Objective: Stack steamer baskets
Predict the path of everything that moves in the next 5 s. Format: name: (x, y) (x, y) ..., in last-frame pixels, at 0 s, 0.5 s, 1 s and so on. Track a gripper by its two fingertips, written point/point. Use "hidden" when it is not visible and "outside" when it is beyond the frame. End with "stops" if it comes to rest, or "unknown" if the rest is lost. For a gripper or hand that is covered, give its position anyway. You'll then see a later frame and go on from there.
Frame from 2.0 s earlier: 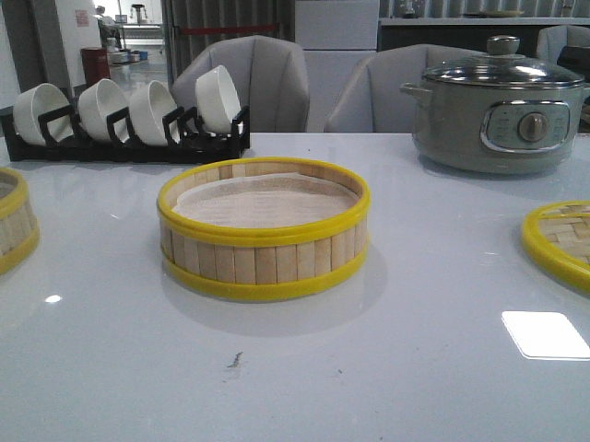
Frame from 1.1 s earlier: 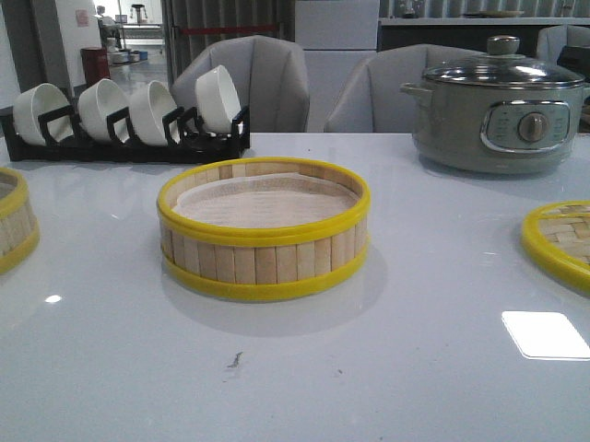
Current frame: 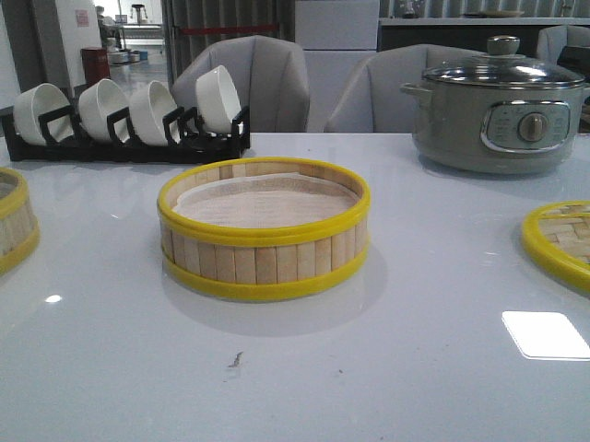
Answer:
robot's left gripper: outside outside outside outside outside outside outside outside outside outside/(2, 172) outside/(42, 254)

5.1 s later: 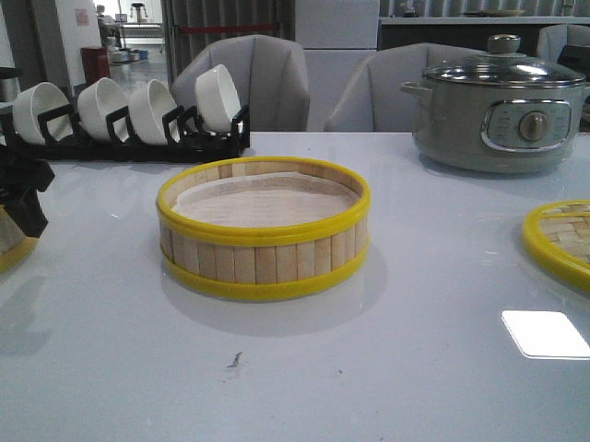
bamboo steamer basket with yellow rims: (16, 219) (19, 209) (88, 150) (185, 114) (239, 148) (265, 158) (269, 161) (263, 167) (260, 172) (260, 174) (261, 178)
robot's left gripper: outside/(44, 259) (18, 253)/(33, 254) (114, 145)/(126, 147) (324, 145)/(336, 149) (346, 194)/(358, 198) (353, 185)/(365, 190) (356, 179)/(369, 182) (351, 186)/(363, 191) (350, 187)/(362, 191) (350, 182)/(367, 188) (348, 169)/(381, 180)

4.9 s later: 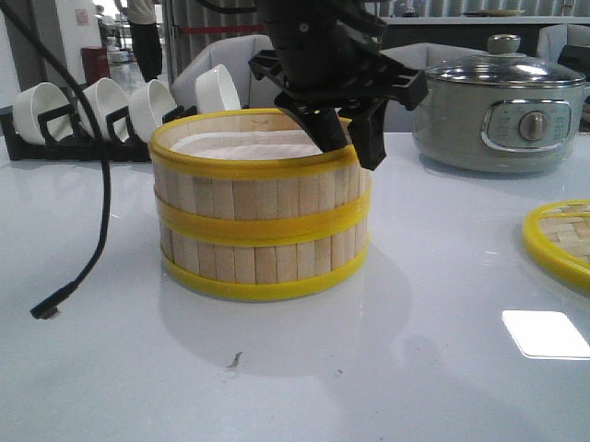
robot's left gripper: (347, 172)/(379, 182) (355, 124)/(403, 136) (265, 33)/(275, 33) outside outside stops

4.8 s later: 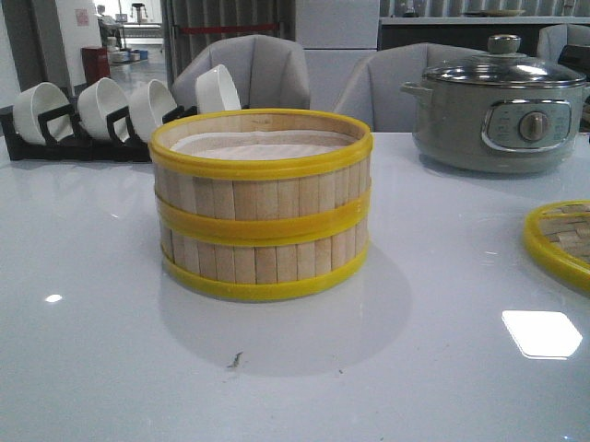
woven steamer lid with yellow rim: (562, 243) (562, 243) (562, 243) (556, 216) (528, 160) (405, 46) (255, 82) (258, 99) (261, 116) (263, 127) (263, 130)
robot's right gripper: outside outside outside outside outside outside (271, 13)/(293, 12) (280, 50)/(302, 47) (279, 60)/(300, 57) (273, 60)/(305, 55) (274, 35)/(313, 29)

